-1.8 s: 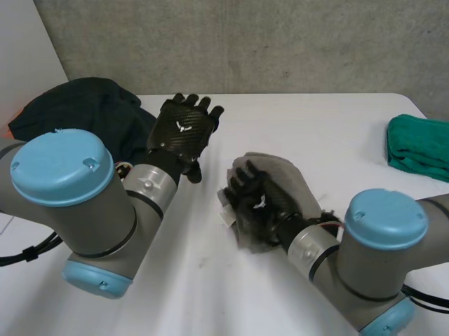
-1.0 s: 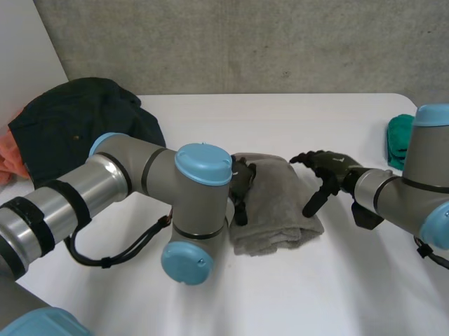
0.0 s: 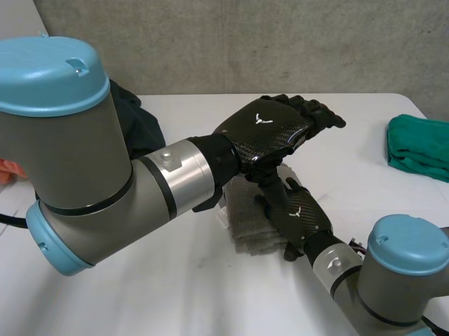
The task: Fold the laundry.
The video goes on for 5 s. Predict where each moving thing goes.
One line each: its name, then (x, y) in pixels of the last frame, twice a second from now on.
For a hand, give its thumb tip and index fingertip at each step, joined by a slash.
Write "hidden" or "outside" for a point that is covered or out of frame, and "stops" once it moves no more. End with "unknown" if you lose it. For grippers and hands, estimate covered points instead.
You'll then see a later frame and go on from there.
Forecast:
gray towel: (270, 204) (282, 143) (373, 130) (420, 132) stops
dark navy shorts: (87, 137) (87, 137) (87, 137) (87, 137) (87, 137) (91, 134) (116, 121) (188, 154) (234, 219) (238, 205) (261, 172)
left robot hand: (282, 205)/(343, 124) (276, 183)/(335, 96) (276, 170)/(331, 80) (278, 170)/(332, 79) (201, 81)/(249, 33) (121, 61)/(146, 38) (106, 102)/(109, 71) (152, 118)/(168, 69) (156, 183)/(172, 130) (153, 212)/(167, 187) (173, 226)/(190, 193)
right robot hand: (289, 257)/(258, 200) (298, 171)/(284, 130) (398, 150)/(391, 113) outside outside outside (337, 216)/(305, 160) (341, 220)/(312, 159) (334, 238)/(310, 181) (324, 211)/(306, 182) (304, 121)/(290, 96)

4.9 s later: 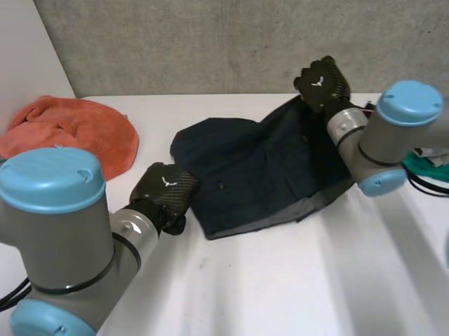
dark navy shorts: (262, 172) (257, 170) (252, 167) (256, 158) (261, 167) (235, 131) (212, 133) (232, 160) (253, 186) (258, 196) (258, 184)
left robot hand: (177, 230)/(194, 200) (159, 208)/(174, 168) (140, 186)/(153, 136) (145, 180)/(159, 124) (163, 182)/(176, 145) (138, 116)/(149, 84) outside outside (179, 295)/(203, 259) (181, 281)/(200, 246) (182, 244)/(197, 213)
right robot hand: (311, 111)/(297, 85) (275, 162)/(261, 137) (239, 214)/(225, 188) (237, 194)/(219, 167) (247, 160)/(228, 132) (309, 94)/(293, 62) outside outside (381, 246)/(344, 201) (358, 253)/(329, 209) (356, 229)/(332, 194)

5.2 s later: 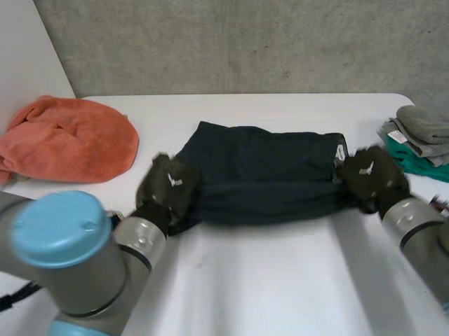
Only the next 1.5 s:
dark navy shorts: (260, 177) (273, 158) (267, 122) (256, 29)
left robot hand: (181, 225)/(197, 196) (161, 151)/(178, 120) (169, 92)/(180, 70) (140, 18)/(150, 0)
right robot hand: (365, 210)/(340, 180) (400, 142)/(375, 114) (372, 99)/(355, 81) (379, 8)/(365, 0)

